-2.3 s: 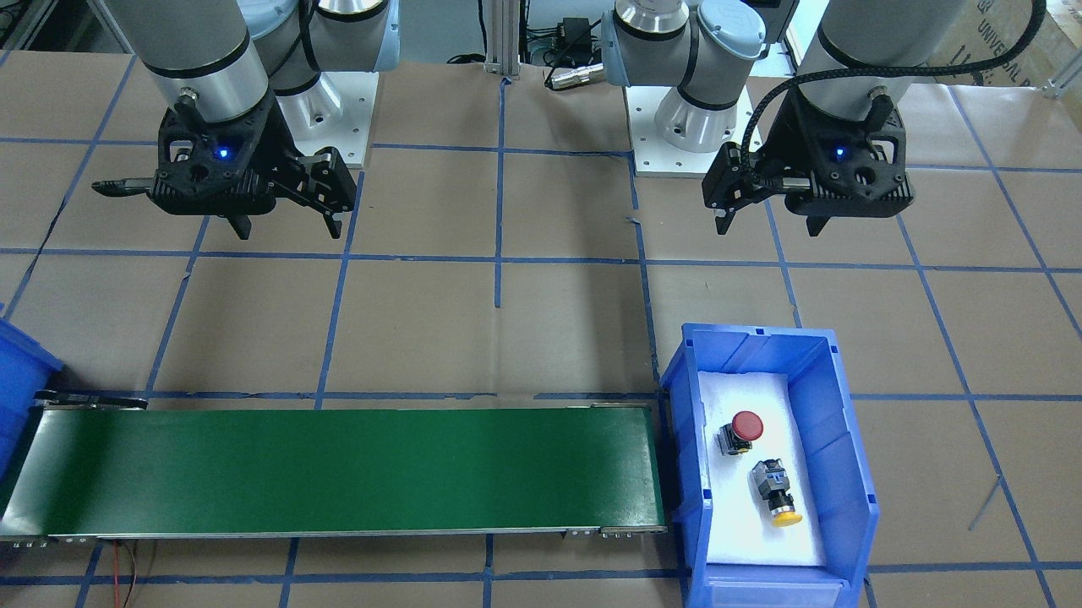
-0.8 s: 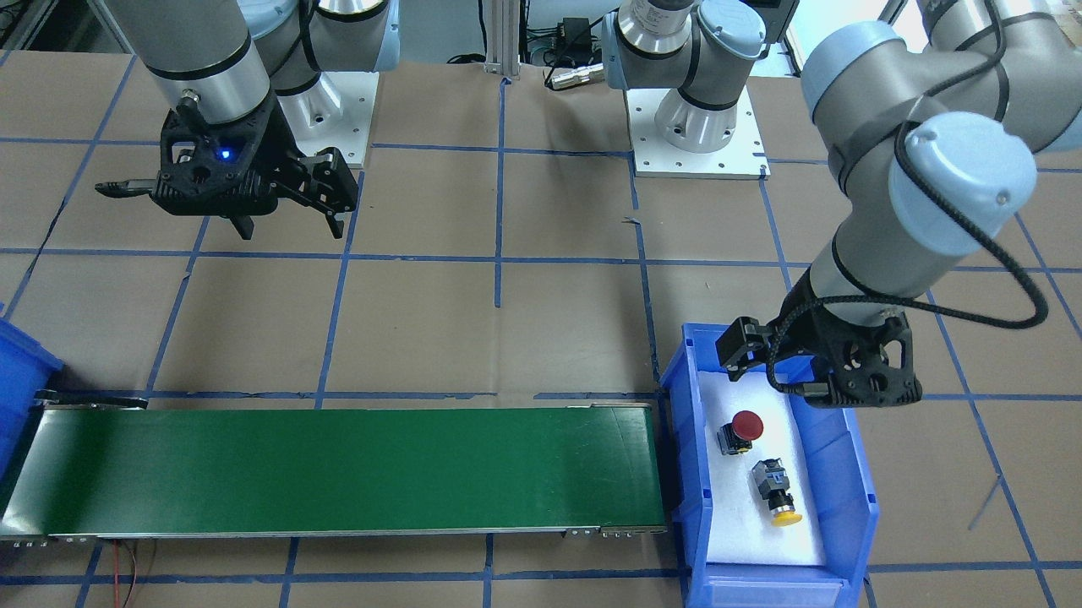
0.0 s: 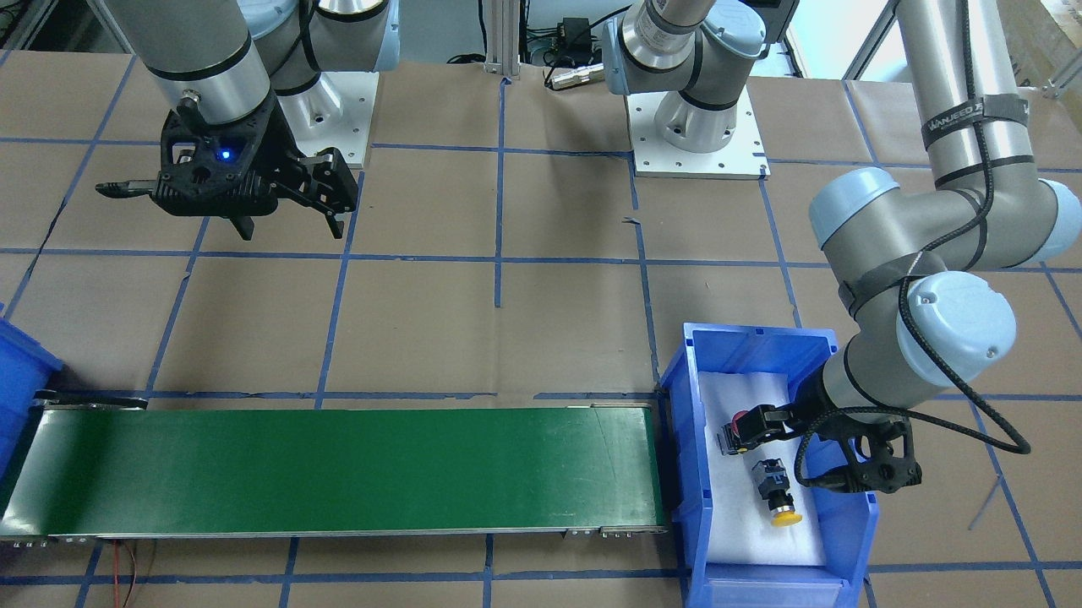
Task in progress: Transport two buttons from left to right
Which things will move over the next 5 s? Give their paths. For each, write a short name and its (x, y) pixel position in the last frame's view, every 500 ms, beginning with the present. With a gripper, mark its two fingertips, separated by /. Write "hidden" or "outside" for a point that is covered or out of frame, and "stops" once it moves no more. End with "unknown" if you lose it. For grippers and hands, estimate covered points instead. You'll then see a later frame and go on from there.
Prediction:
red push button: (742, 432) (742, 432) (742, 432) (743, 430) (745, 414) (747, 398) (745, 385) (692, 417) (639, 448) (615, 456) (599, 458)
robot's left gripper: (816, 435)/(750, 443) (798, 441)/(739, 460) (779, 428)/(729, 454) (765, 429)/(733, 446) (759, 426)/(738, 436) (779, 404)/(756, 413) (761, 385)/(734, 392) (686, 424)/(658, 428) (651, 451)/(624, 455) (632, 464)/(604, 469) (646, 456)/(591, 468)

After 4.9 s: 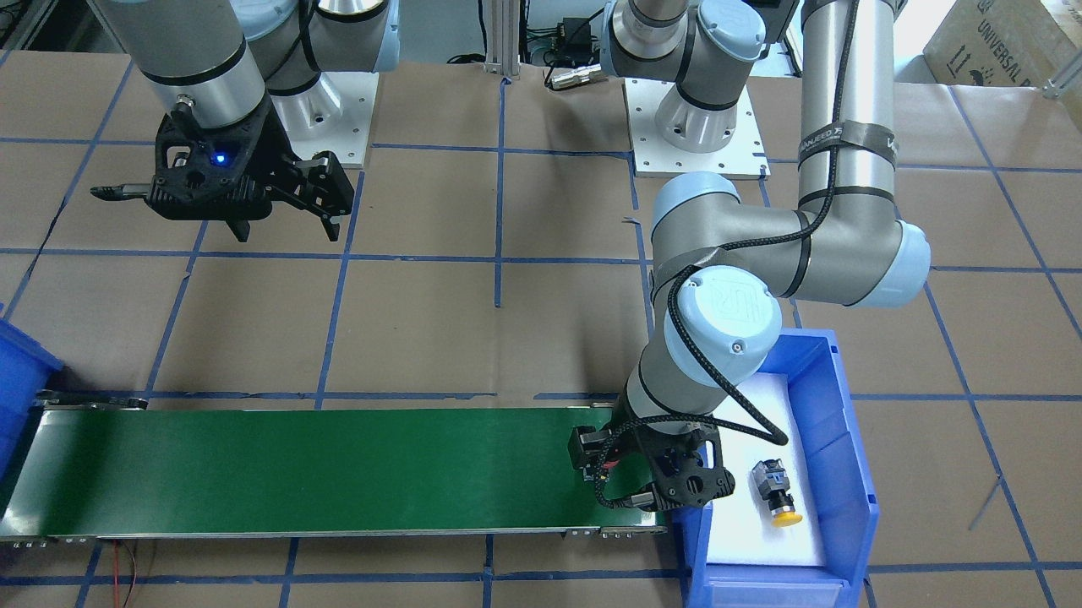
red push button: (600, 458) (589, 458) (578, 458) (567, 458) (556, 458) (544, 458) (533, 458) (522, 459) (511, 459) (502, 459) (491, 459)
robot's left gripper: (644, 457)/(593, 468) (666, 452)/(594, 465) (757, 466)/(683, 475) (811, 470)/(739, 474) (800, 461)/(733, 466) (797, 466)/(732, 472) (796, 471)/(730, 477) (792, 476)/(729, 481) (789, 475)/(727, 481) (786, 477)/(726, 483) (790, 493)/(733, 498)

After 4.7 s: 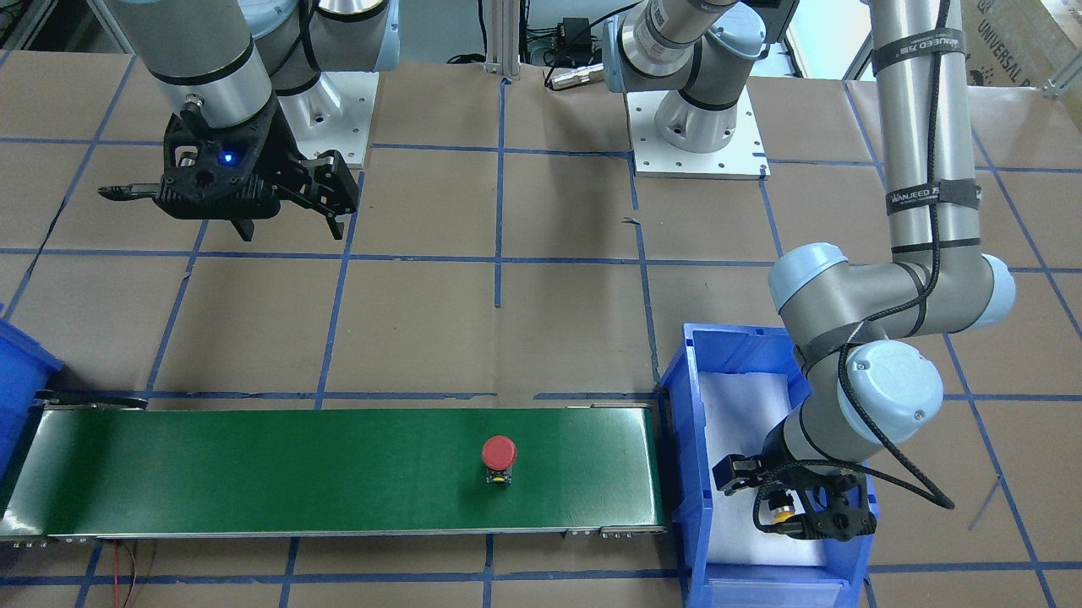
red push button: (499, 459) (487, 459) (477, 459) (468, 459) (458, 459) (446, 459) (435, 459) (425, 459) (414, 460) (403, 461) (391, 461)
yellow push button: (776, 493) (779, 498) (781, 499) (782, 500) (782, 501) (780, 502) (765, 469) (749, 434) (696, 433) (622, 449) (602, 456)
robot's left gripper: (787, 484)/(728, 489) (791, 497)/(735, 502) (798, 502)/(741, 506) (801, 503)/(744, 505) (794, 508)/(744, 510) (785, 514)/(749, 517) (787, 510)/(763, 511) (778, 453)/(753, 456) (679, 425)/(653, 427) (626, 458)/(602, 459) (609, 467)/(585, 468)

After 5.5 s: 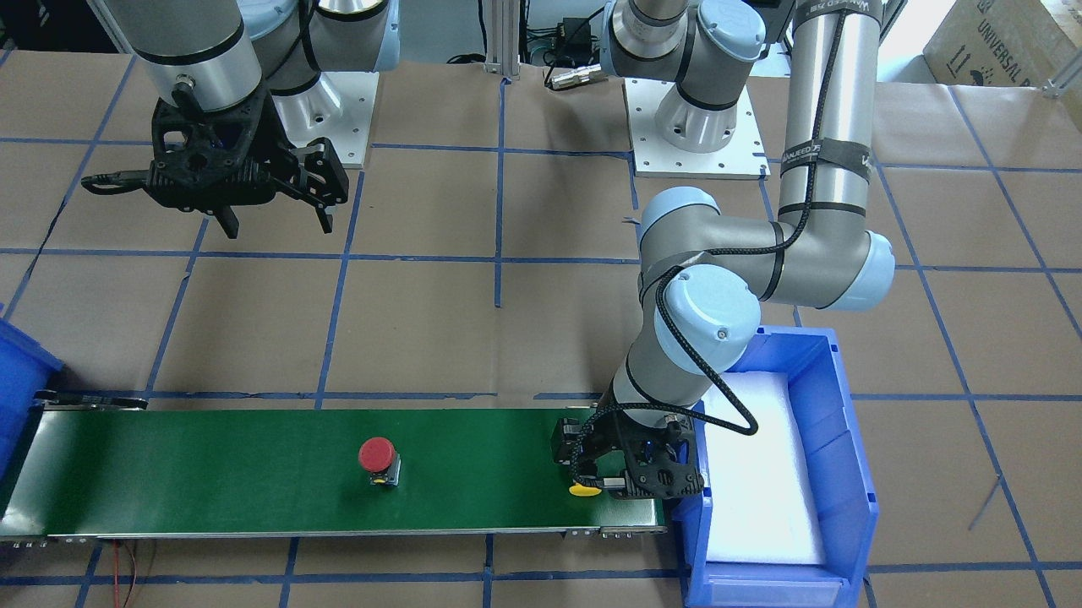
red push button: (379, 461) (368, 461) (356, 461) (345, 461) (334, 461) (323, 461) (312, 461) (300, 461) (288, 461) (277, 462) (265, 462)
yellow push button: (583, 463) (575, 462) (564, 461) (553, 461) (543, 461) (533, 462) (522, 462) (511, 463) (499, 463) (489, 463) (478, 463)
robot's left gripper: (620, 467)/(573, 469) (645, 420)/(574, 422) (712, 315)/(635, 316) (836, 236)/(755, 236) (773, 265)/(692, 260) (776, 238)/(694, 237) (827, 223)/(741, 228) (831, 237)/(747, 242) (812, 246)/(730, 250) (804, 265)/(723, 268) (789, 259)/(710, 260)
robot's right gripper: (326, 226)/(240, 231) (322, 233)/(236, 239) (308, 271)/(214, 281) (260, 331)/(161, 354) (185, 365)/(94, 409) (179, 371)/(103, 425) (180, 395)/(127, 465) (175, 407)/(138, 480) (183, 408)/(149, 479) (179, 412)/(152, 484) (176, 414)/(152, 486)

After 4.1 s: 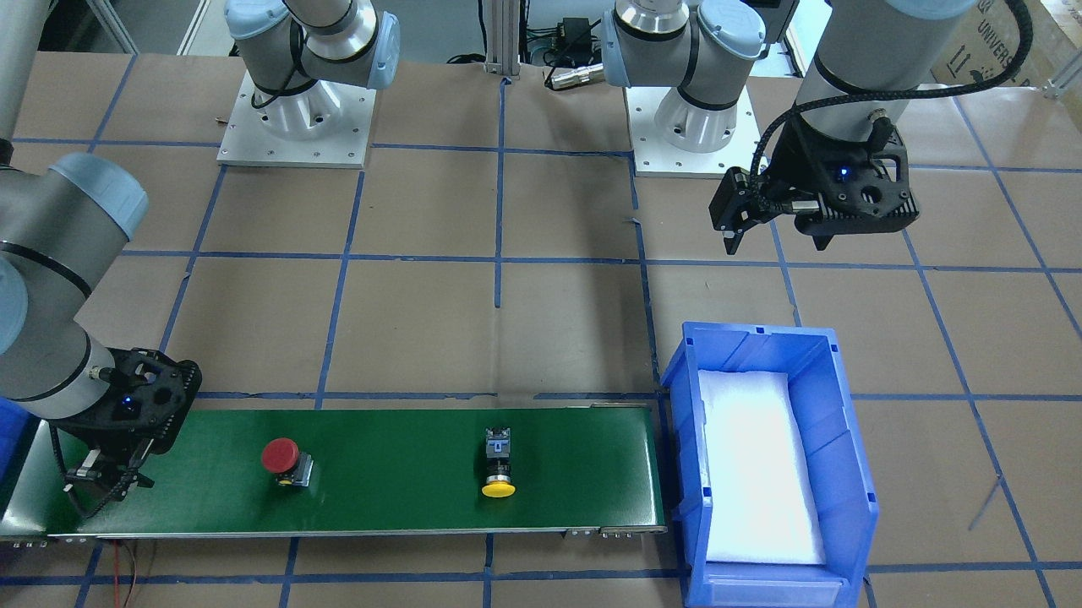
red push button: (286, 461) (274, 462) (263, 462) (252, 463) (241, 463) (229, 463) (219, 463) (209, 463) (199, 463) (189, 464) (156, 464)
yellow push button: (497, 463) (486, 463) (476, 463) (465, 463) (455, 463) (444, 463) (433, 463) (423, 463) (412, 463) (401, 464) (390, 464)
robot's left gripper: (812, 247)/(730, 252) (798, 276)/(717, 278) (787, 244)/(708, 245) (791, 207)/(711, 208) (797, 212)/(716, 213) (770, 215)/(690, 214) (781, 207)/(701, 206) (797, 221)/(717, 220) (798, 235)/(716, 233) (797, 253)/(716, 251) (789, 256)/(709, 255)
robot's right gripper: (183, 408)/(150, 479) (178, 413)/(152, 485) (176, 414)/(152, 486) (176, 411)/(152, 484) (176, 412)/(153, 484) (175, 414)/(153, 486) (171, 419)/(154, 491) (184, 419)/(164, 491) stops

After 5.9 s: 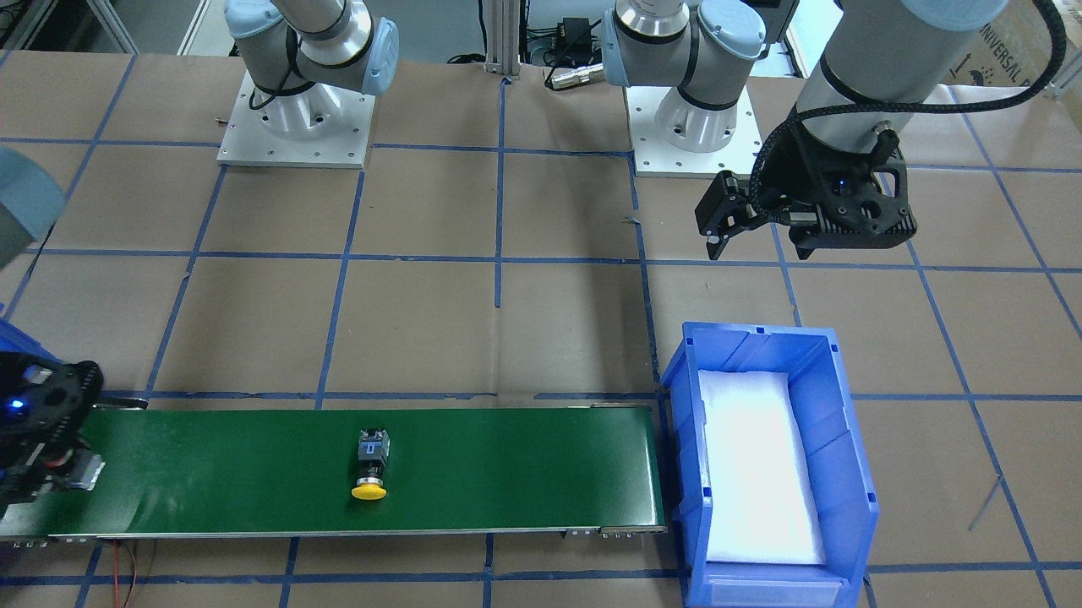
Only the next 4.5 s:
yellow push button: (370, 464) (359, 464) (348, 464) (337, 465) (326, 465) (315, 466) (304, 466) (294, 466) (283, 466) (272, 466)
robot's right gripper: (78, 448)/(60, 484) outside outside outside outside outside (21, 388)/outside (115, 416)/(34, 457) (162, 415)/(82, 449) (154, 430)/(69, 462)

